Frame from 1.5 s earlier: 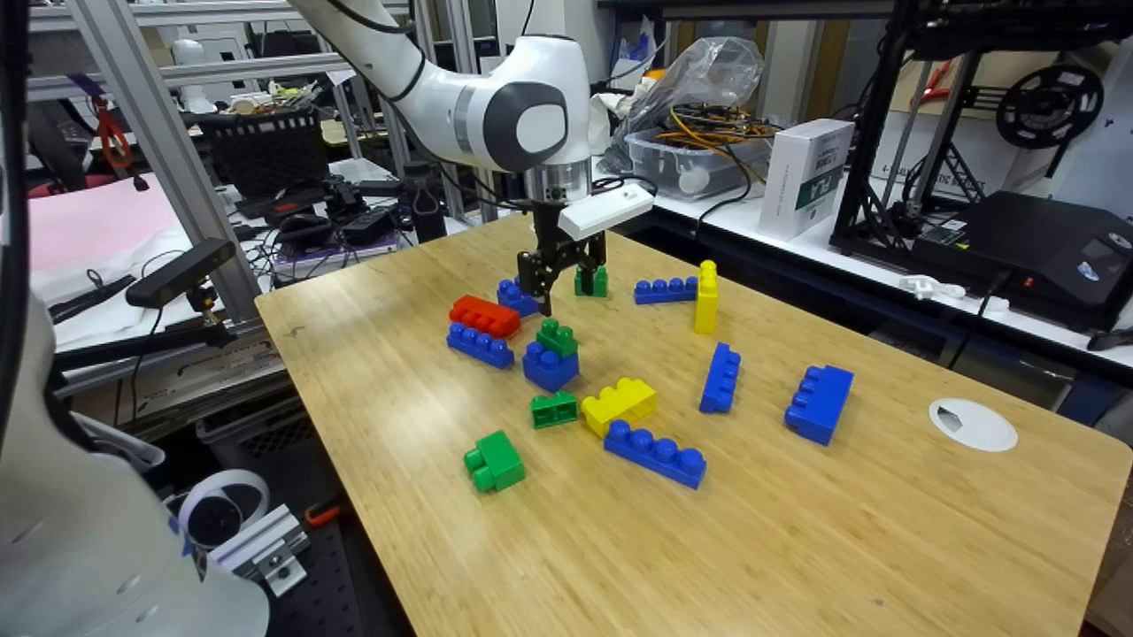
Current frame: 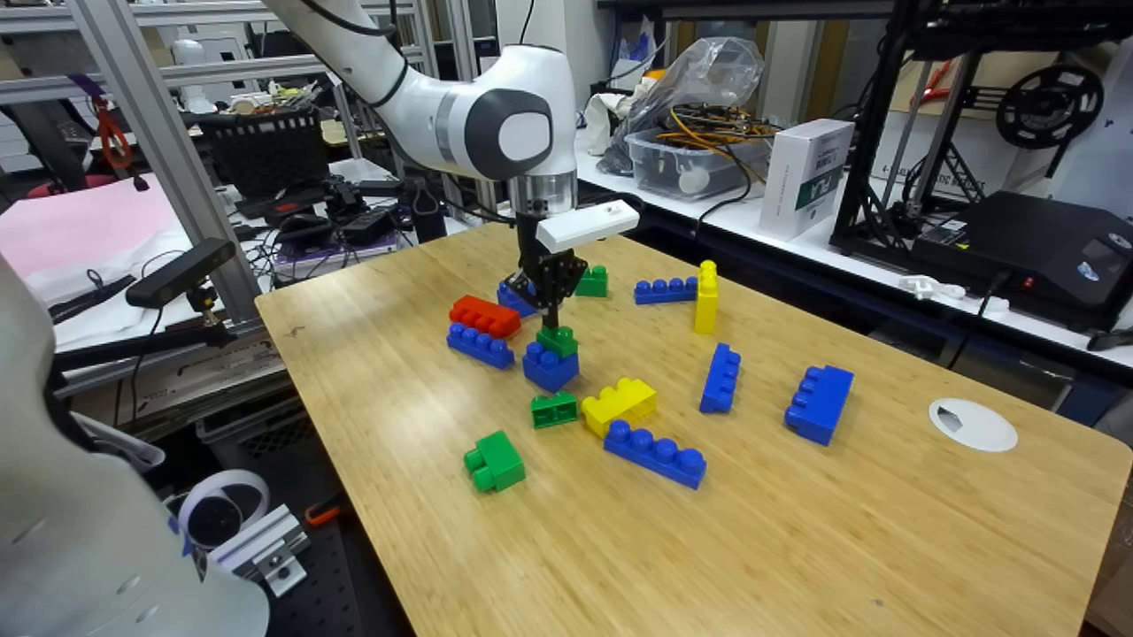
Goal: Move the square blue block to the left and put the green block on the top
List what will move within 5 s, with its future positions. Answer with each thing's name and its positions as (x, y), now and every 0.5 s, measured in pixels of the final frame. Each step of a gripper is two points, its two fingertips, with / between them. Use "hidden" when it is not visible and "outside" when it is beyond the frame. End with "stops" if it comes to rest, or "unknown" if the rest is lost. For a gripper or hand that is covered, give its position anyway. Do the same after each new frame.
gripper: (552, 324)/(551, 324) (551, 325)/(551, 325) (553, 323)/(552, 323) (553, 319)/(552, 320) (553, 322)/(553, 322) (555, 322)/(555, 322) (557, 321)/(557, 321) (559, 326)/(559, 326) (561, 324)/(561, 324) (566, 302)/(565, 302) (564, 296)/(544, 302)

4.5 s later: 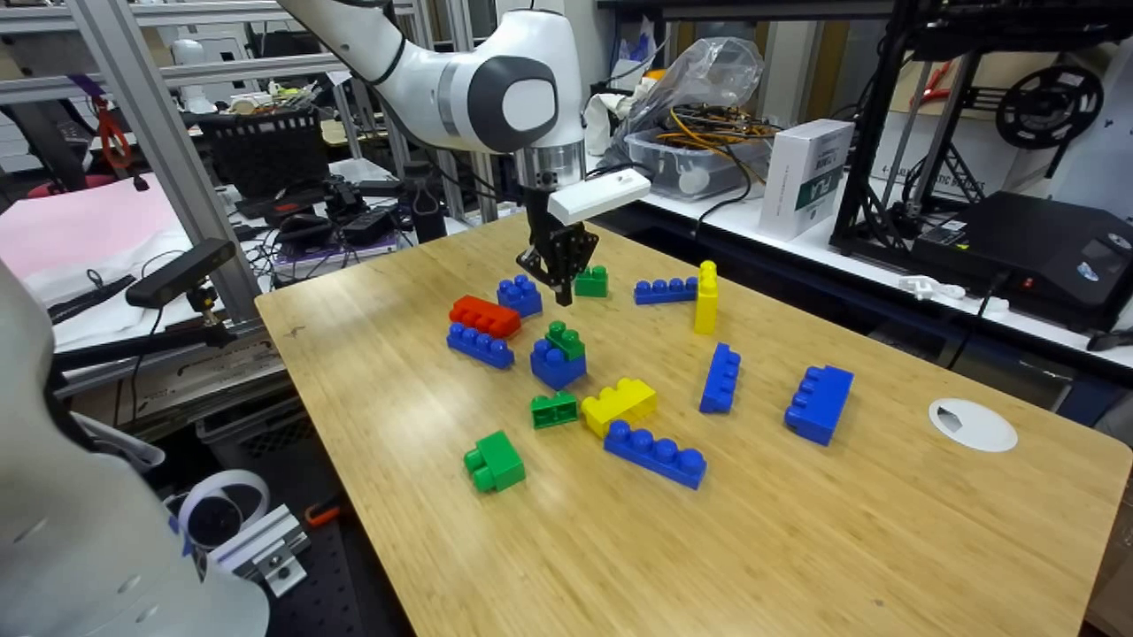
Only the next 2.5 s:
gripper: (565, 302)/(565, 302) (564, 295)/(542, 301) (566, 279)/(510, 278) (569, 277)/(511, 262) (567, 283)/(517, 260) unknown

